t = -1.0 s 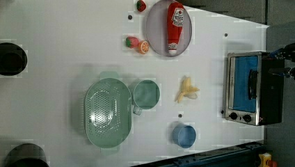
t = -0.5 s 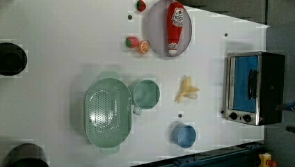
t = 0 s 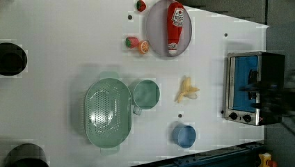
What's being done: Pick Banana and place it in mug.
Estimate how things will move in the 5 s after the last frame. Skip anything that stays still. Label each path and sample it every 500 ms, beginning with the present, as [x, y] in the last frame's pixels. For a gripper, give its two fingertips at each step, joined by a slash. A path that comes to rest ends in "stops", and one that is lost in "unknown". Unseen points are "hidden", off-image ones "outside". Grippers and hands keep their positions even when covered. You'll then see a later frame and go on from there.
peeled yellow toy banana: [187, 90] [187, 90] [187, 90] [187, 91] [194, 93] [220, 89] [252, 84] [233, 96] [187, 98] [160, 97] [159, 93]
robot gripper: [240, 89]/[251, 105] [192, 98]/[196, 99] [186, 89]/[189, 91] [182, 91]/[186, 92] [190, 93]/[193, 94] [215, 90]/[219, 91] [246, 84]/[250, 87] [226, 97]/[231, 99] [181, 98]/[186, 100] [155, 96]/[160, 98] [153, 92]/[158, 94]

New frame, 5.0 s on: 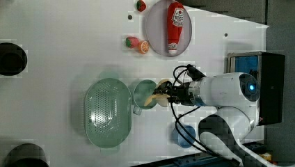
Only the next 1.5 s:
peeled yellow toy banana: [159, 93] [142, 94] stops
robot gripper: [153, 91]/[159, 94] [142, 89]/[152, 93] [192, 75]/[208, 90] [251, 76]/[263, 97]

